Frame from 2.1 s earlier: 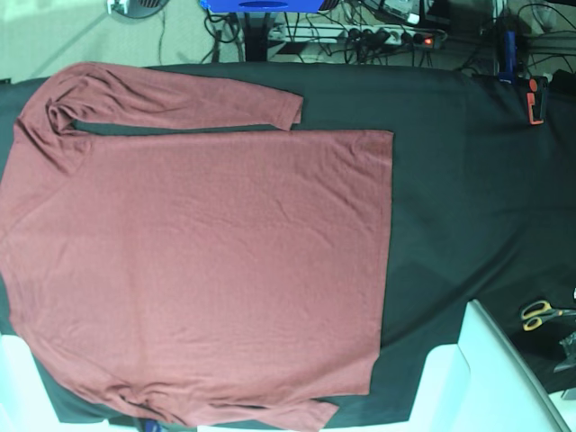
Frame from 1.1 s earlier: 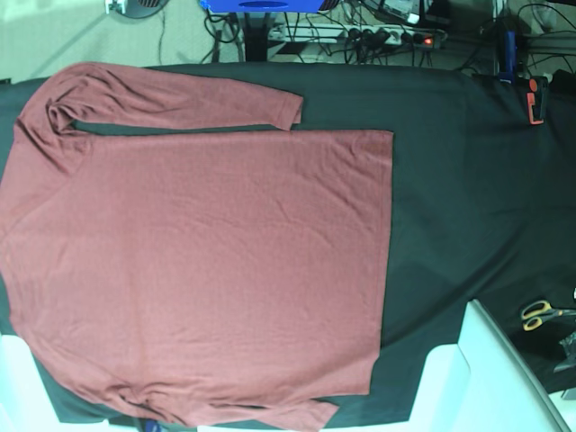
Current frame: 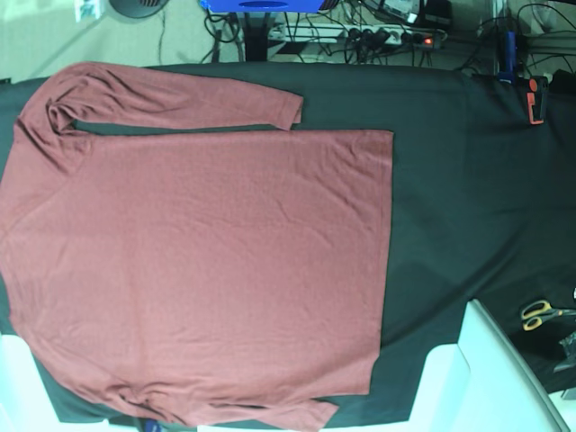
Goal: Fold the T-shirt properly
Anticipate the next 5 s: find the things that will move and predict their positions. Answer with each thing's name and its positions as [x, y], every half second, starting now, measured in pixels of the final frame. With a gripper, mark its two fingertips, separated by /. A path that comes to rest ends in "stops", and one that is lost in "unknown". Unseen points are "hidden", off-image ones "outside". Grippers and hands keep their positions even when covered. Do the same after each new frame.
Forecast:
robot's left gripper: outside [403, 97]/[402, 97] [346, 108]/[327, 105] [332, 100]/[313, 98] [338, 99]/[304, 96] [323, 110]/[282, 108] [286, 108]/[285, 108] [261, 183]/[259, 183] [217, 238]/[215, 238] [227, 211]/[225, 210] [226, 212]/[224, 211]
robot's right gripper: outside [73, 62]/[66, 61] [99, 79]/[58, 83] [87, 78]/[48, 79] [87, 79]/[48, 80] [85, 80]/[46, 82] [84, 83]/[46, 85] [87, 78]/[51, 78] [89, 80]/[54, 78] [36, 130]/[5, 120] [19, 141]/outside

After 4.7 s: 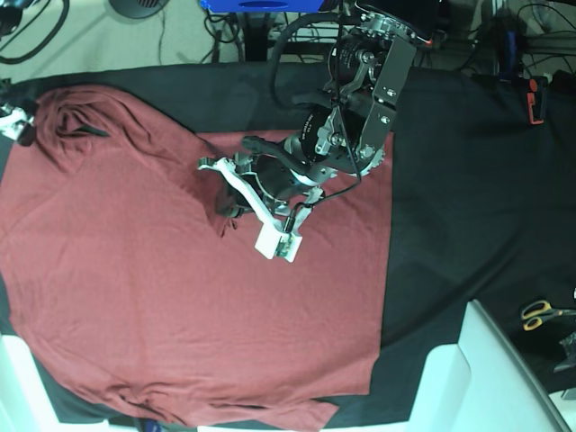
red long-sleeved T-shirt: [191, 256] [191, 256] [191, 256] [191, 256] [191, 256] [191, 256] [192, 260] [193, 263] [193, 264] [194, 267] [195, 269]
robot's left gripper: [226, 211]/[224, 211] [226, 209]/[224, 208] [226, 209]/[224, 208] [227, 209]/[225, 208] [226, 209]/[224, 208] [227, 208]/[225, 208] [214, 252]/[212, 252] [242, 276]/[240, 276] [254, 276]/[252, 276] [275, 281]/[273, 281] [279, 286]/[278, 286]
robot's right gripper: [26, 146]/outside [29, 119]/[6, 105] [32, 116]/[8, 102] [36, 113]/[22, 105] [59, 113]/[35, 105] [47, 117]/[47, 117] [40, 124]/[40, 123] [39, 126]/[38, 126] [34, 143]/[34, 143] [42, 174]/[41, 174] [50, 189]/[50, 189]

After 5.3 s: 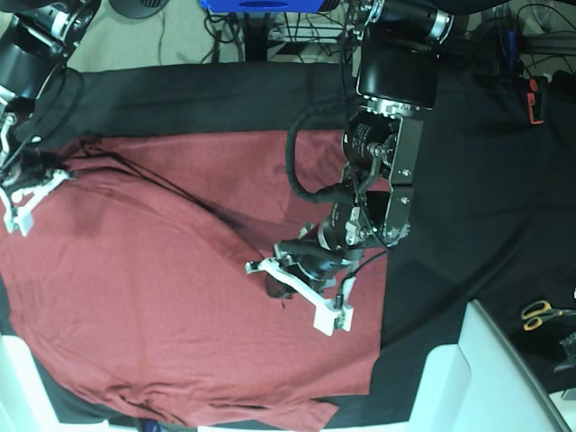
robot's left gripper: [276, 291]/[275, 292] [280, 307]/[278, 308] [281, 313]/[279, 313] [283, 319]/[281, 319] [334, 325]/[281, 335] [395, 255]/[347, 258] [413, 144]/[397, 151] [390, 113]/[350, 129] [385, 101]/[349, 123] [407, 108]/[376, 133] [392, 143]/[365, 170]
robot's right gripper: [58, 186]/[58, 186] [57, 193]/[56, 192] [56, 199]/[56, 199] [58, 199]/[57, 199] [73, 221]/[46, 214] [9, 210]/outside [8, 196]/outside [18, 200]/[7, 179] [25, 187]/[24, 185] stops

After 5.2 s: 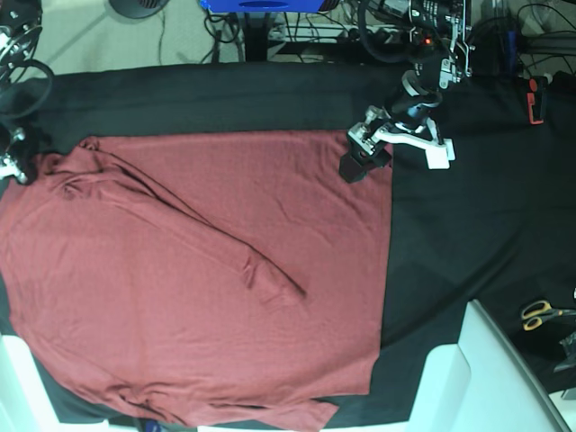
red long-sleeved T-shirt: [195, 269] [195, 269] [191, 271] [187, 274] [187, 275] [187, 282] [188, 291] [190, 300] [192, 304] stops
robot's left gripper: [378, 145]/[351, 171] [359, 149]/[359, 149] [349, 160]/[349, 160] [360, 187]/[360, 188] [357, 191]/[357, 191] [363, 214]/[363, 214] [370, 222]/[370, 223] [388, 213]/[388, 214] [387, 230]/[387, 230] [384, 244]/[384, 245] [368, 267]/[368, 268]
robot's right gripper: [27, 184]/[27, 184] [26, 182]/[25, 181] outside [5, 181]/[5, 180] [6, 200]/[5, 199] [5, 213]/[5, 212] [25, 238]/[24, 237] [12, 241]/[12, 240] [8, 250]/[7, 249] [3, 261]/[2, 260] [15, 273]/[14, 272]

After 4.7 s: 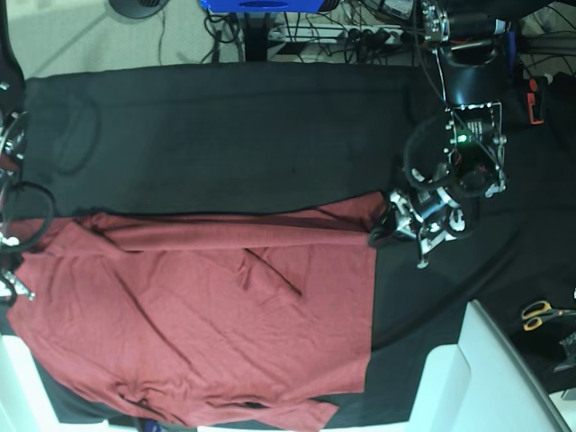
robot's left gripper: [377, 248]/[377, 248] [366, 277]/[366, 277] [382, 261]/[393, 308] [437, 223]/[429, 261] [440, 167]/[440, 167] [433, 165]/[433, 165] stops
robot's right gripper: [10, 266]/[9, 265] [13, 280]/[6, 272] [13, 289]/outside [29, 272]/[21, 267] [55, 222]/[55, 222] [85, 208]/[84, 208] [96, 224]/[96, 224] [95, 252]/[94, 251] [97, 293]/[96, 293] [38, 299]/[38, 299] outside

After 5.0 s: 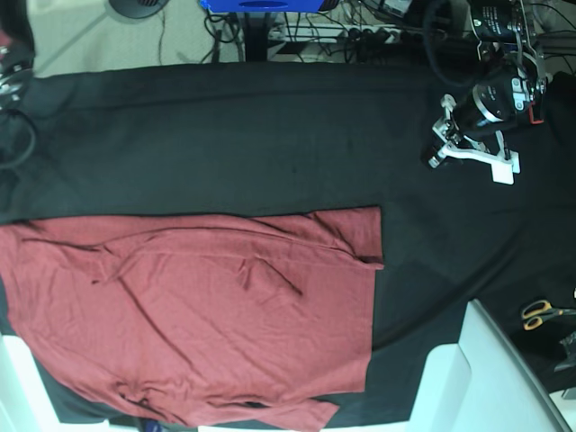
robot's left gripper: [432, 165]/[431, 165] [430, 165]/[416, 175] [450, 154]/[435, 168] [454, 150]/[430, 171] [418, 144]/[398, 172] [382, 193]/[372, 225] [365, 201]/[352, 235] [393, 201]/[382, 236] [369, 220]/[355, 255] [369, 221]/[364, 236] [362, 227]/[362, 229]
robot's right gripper: outside [1, 246]/[1, 215] [17, 268]/[14, 241] [22, 238]/[22, 237] [22, 236]/[22, 235] [24, 233]/[24, 232] [24, 233]/[24, 232] stops

